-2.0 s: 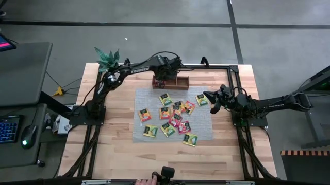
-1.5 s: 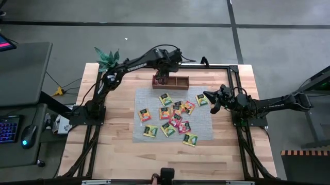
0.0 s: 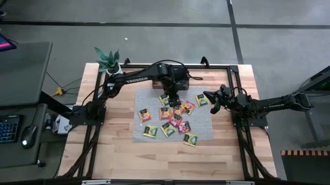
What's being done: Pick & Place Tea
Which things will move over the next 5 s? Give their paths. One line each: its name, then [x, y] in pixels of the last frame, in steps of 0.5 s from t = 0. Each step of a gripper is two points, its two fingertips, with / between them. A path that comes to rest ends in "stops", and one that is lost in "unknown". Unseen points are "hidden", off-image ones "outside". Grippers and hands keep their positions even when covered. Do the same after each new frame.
robot's left gripper: [174, 99]/[176, 103] [179, 104]/[180, 108] [177, 113]/[179, 117] [176, 116]/[178, 119] [172, 114]/[176, 115] [170, 113]/[174, 116] [170, 113]/[176, 116] [170, 114]/[176, 117] [171, 115]/[176, 118] [171, 117]/[177, 119] [173, 119]/[178, 121]

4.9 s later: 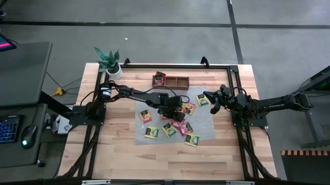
pink tea bag: [178, 123] [178, 123] [179, 124] [180, 114] [181, 99] [182, 78] [181, 67] [171, 70] [160, 73] [159, 76] [159, 78]
robot's left gripper: [173, 119]/[179, 121] [175, 120]/[176, 120] [176, 120]/[176, 120] [178, 108]/[178, 108] [177, 92]/[177, 92] [176, 73]/[176, 73] [177, 67]/[177, 67] [168, 70]/[168, 70] [157, 73]/[157, 73] [156, 76]/[156, 76] [157, 78]/[157, 78]

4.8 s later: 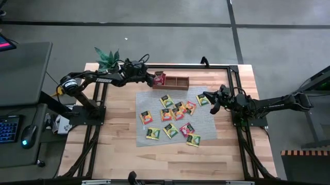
robot's left gripper: [156, 76]/[156, 76] [157, 78]/[157, 78] [157, 78]/[158, 80] [161, 71]/[164, 74] [162, 67]/[164, 70] [162, 76]/[164, 79] [160, 88]/[163, 92] [155, 94]/[158, 98] [161, 111]/[163, 114] [176, 119]/[177, 119] [185, 125]/[185, 125]
robot's right gripper: [203, 92]/[203, 92] [203, 92]/[203, 92] [203, 92]/[203, 92] [203, 92]/[203, 92] [203, 92]/[203, 92] [203, 92]/[203, 92] [202, 95]/[202, 95] [201, 110]/[201, 109] [199, 111]/[200, 108] [202, 113]/[203, 110] [204, 112]/[206, 109]

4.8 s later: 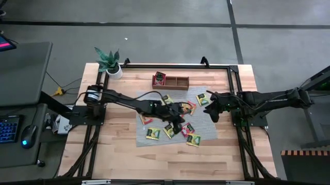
robot's left gripper: [185, 121]/[185, 122] [185, 129]/[185, 129] [186, 128]/[186, 128] [187, 130]/[187, 130] [184, 132]/[184, 132] stops
robot's right gripper: [203, 111]/[204, 108] [205, 112]/[207, 109] [205, 111]/[207, 108] [206, 111]/[208, 108] [206, 110]/[207, 107] [201, 114]/[203, 112] [199, 119]/[201, 117] [197, 123]/[198, 119] [190, 127]/[191, 122] [189, 128]/[190, 123] [190, 128]/[190, 126]

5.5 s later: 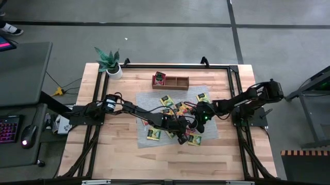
pink tea bag: [188, 130] [188, 129] [188, 127] [189, 124] [189, 122] [194, 109] [190, 101] [183, 99] [181, 99] stops
robot's left gripper: [182, 132]/[182, 132] [185, 132]/[185, 133] [178, 128]/[179, 133] [168, 112]/[170, 117] [156, 104]/[159, 108] [160, 103]/[163, 106] [173, 93]/[174, 96] [177, 92]/[179, 96] [179, 92]/[181, 96] stops
robot's right gripper: [190, 128]/[190, 128] [189, 127]/[189, 127] [189, 127]/[189, 127] [188, 126]/[188, 126] [191, 121]/[191, 121] [199, 108]/[199, 108] [195, 98]/[195, 98] [186, 96]/[186, 96] [184, 96]/[184, 96] stops

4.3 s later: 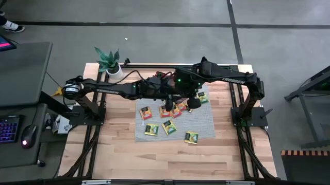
pink tea bag: [181, 99] [180, 99] [180, 99] [180, 99] [179, 96] [177, 87] [166, 74] [158, 75] [160, 78] stops
robot's left gripper: [181, 93]/[182, 97] [181, 93]/[183, 97] [181, 93]/[182, 97] [181, 95]/[181, 96] [181, 95]/[181, 95] [177, 83]/[177, 83] [163, 70]/[163, 70] [157, 71]/[157, 71] stops
robot's right gripper: [184, 96]/[184, 96] [183, 96]/[183, 96] [182, 96]/[182, 96] [182, 96]/[182, 96] [185, 94]/[185, 92] [198, 91]/[198, 84] [203, 98]/[204, 91] [200, 95]/[202, 89] stops

